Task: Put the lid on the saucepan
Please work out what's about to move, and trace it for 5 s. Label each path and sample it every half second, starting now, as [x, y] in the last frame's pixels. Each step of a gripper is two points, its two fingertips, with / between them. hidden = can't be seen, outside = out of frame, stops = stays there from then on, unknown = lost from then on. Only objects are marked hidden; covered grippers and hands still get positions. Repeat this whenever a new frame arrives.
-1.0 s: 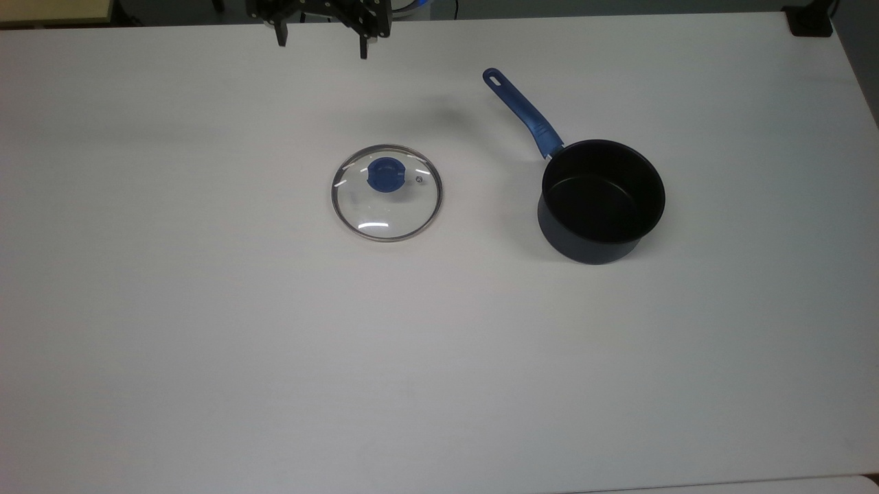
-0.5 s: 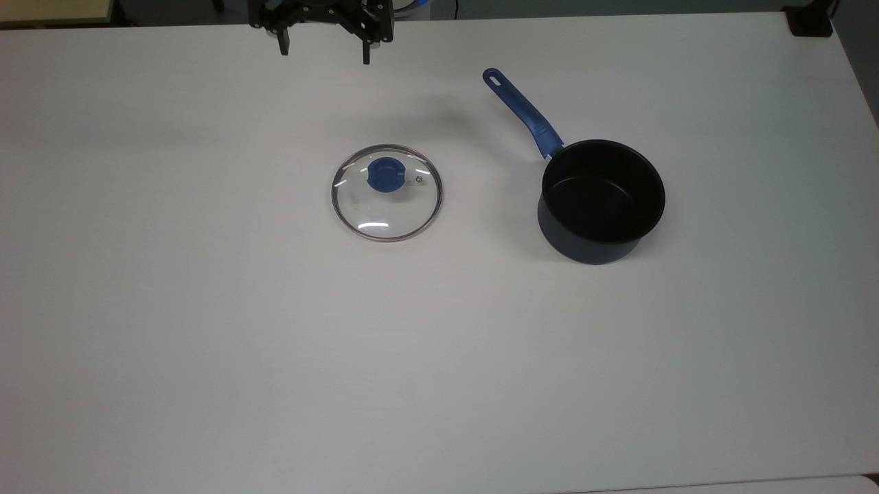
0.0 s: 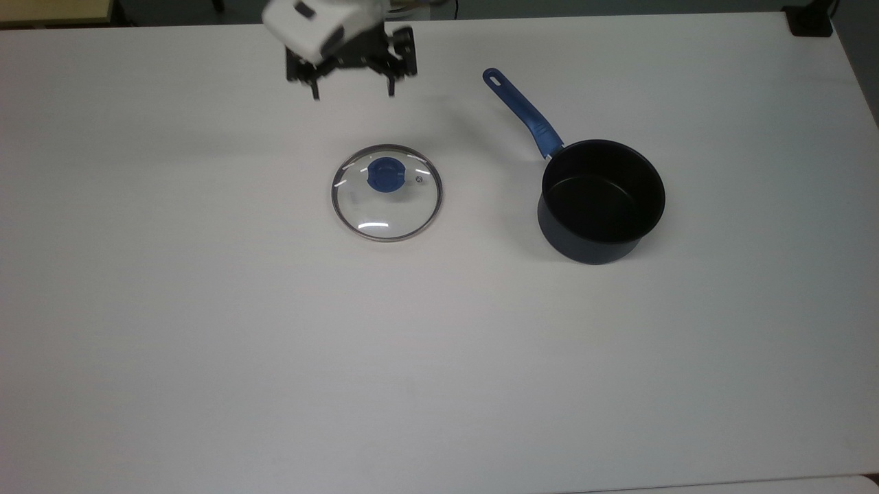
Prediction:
glass lid with blue knob: [387, 192] [387, 192] [391, 191] [392, 188] [424, 178] [541, 179] [587, 194] [614, 185] stops
robot gripper: [316, 99]/[391, 95] [359, 169]/[421, 160] [370, 187]/[416, 183] [374, 185]/[414, 183] [405, 174]/[449, 174] [523, 172]/[571, 174] [569, 187]/[618, 183] [597, 170]/[647, 172] [576, 165]/[634, 166] [427, 93]/[500, 98] [346, 54]/[427, 60]

